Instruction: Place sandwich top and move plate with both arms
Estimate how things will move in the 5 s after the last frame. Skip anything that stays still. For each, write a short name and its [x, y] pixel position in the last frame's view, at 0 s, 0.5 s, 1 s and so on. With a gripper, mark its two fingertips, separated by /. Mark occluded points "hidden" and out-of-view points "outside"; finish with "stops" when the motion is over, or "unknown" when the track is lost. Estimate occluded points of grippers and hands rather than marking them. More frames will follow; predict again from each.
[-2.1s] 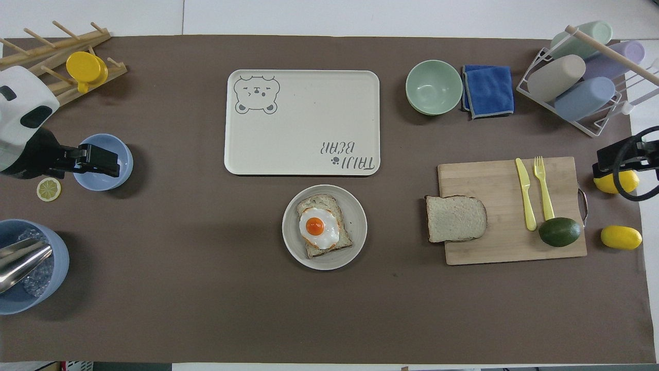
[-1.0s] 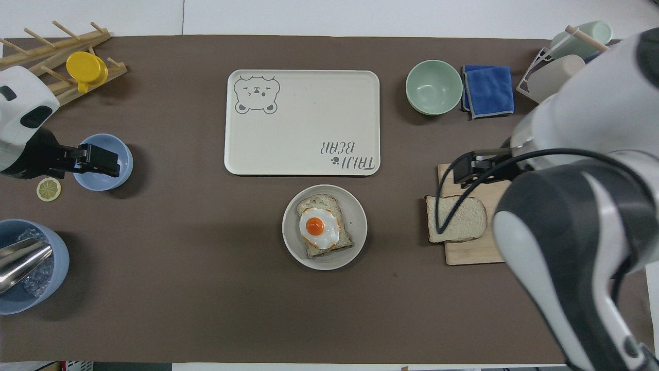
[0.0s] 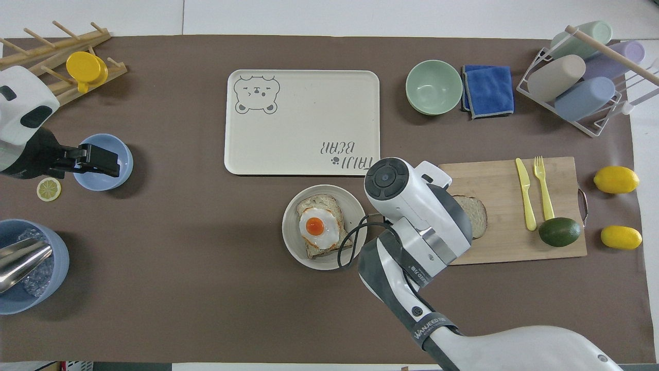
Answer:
plain bread slice: [456, 218] [456, 218] [456, 218] [456, 218] [405, 219] [336, 226] [325, 223] stops
robot's left gripper: [114, 170]/[61, 172] [114, 170]/[61, 172] [114, 170]/[61, 172] [114, 170]/[61, 172] [114, 170]/[61, 172] [113, 169]/[60, 172] [111, 169]/[59, 172] [110, 169]/[58, 172] [122, 167]/[71, 170] [211, 190]/[168, 191] [275, 216]/[237, 216]
robot's right gripper: [444, 223]/[406, 227] [454, 221]/[417, 227] [456, 223]/[421, 229] [447, 226]/[436, 227] [400, 227]/[394, 228] [349, 233]/[344, 234] [328, 232]/[324, 232] [325, 232]/[302, 235] [394, 186]/[349, 187] [497, 176]/[444, 171] [616, 181]/[555, 178]

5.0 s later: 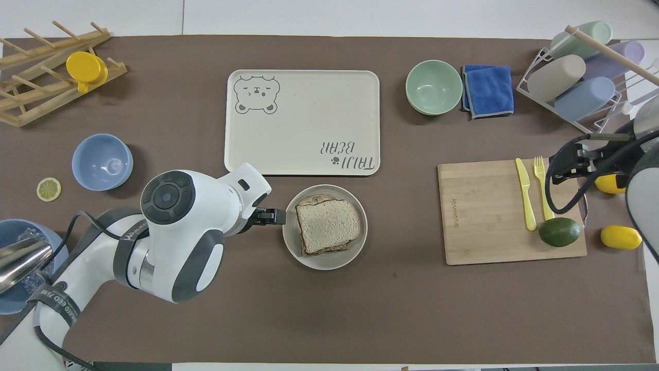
plain bread slice: [328, 225] [328, 225] [328, 225] [328, 225] [328, 229] [326, 211] [305, 150] [302, 112] stops
round off-white plate: [324, 227] [324, 227] [324, 227] [324, 227] [324, 231] [316, 215] [296, 157] [294, 119] stops
bread slice with fried egg: [324, 226] [324, 226] [324, 226] [324, 226] [324, 229] [316, 216] [295, 159] [295, 121] stops
robot's left gripper: [275, 216]/[237, 216] [288, 224]/[254, 224] [293, 230]/[266, 231] [292, 233]/[275, 235] [287, 233]/[285, 233] [277, 220]/[275, 220] [253, 164]/[251, 165] [255, 125]/[253, 126] [257, 121]/[256, 121] [261, 119]/[248, 124] [225, 94]/[192, 107]
robot's right gripper: [616, 181]/[555, 178] [626, 182]/[565, 179] [633, 185]/[571, 184] [631, 184]/[570, 183] [632, 183]/[571, 183] [635, 182]/[575, 184] [632, 179]/[571, 182] [629, 172]/[568, 175] stops

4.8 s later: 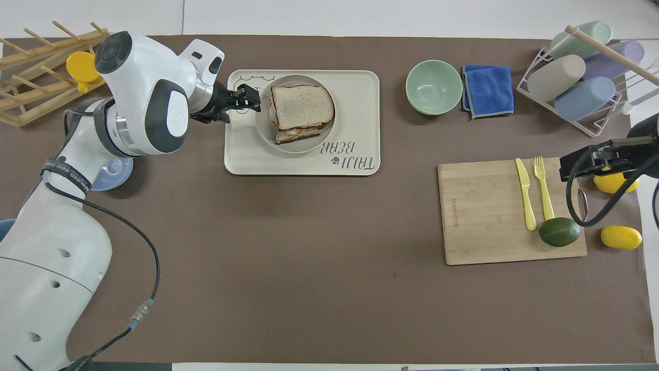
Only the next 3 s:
robot's left gripper: [255, 105]/[227, 117] [171, 95]/[130, 107] [124, 125]/[73, 135] [125, 169]/[74, 175] [108, 173]/[53, 175] [110, 172]/[55, 175] [112, 170]/[59, 173]

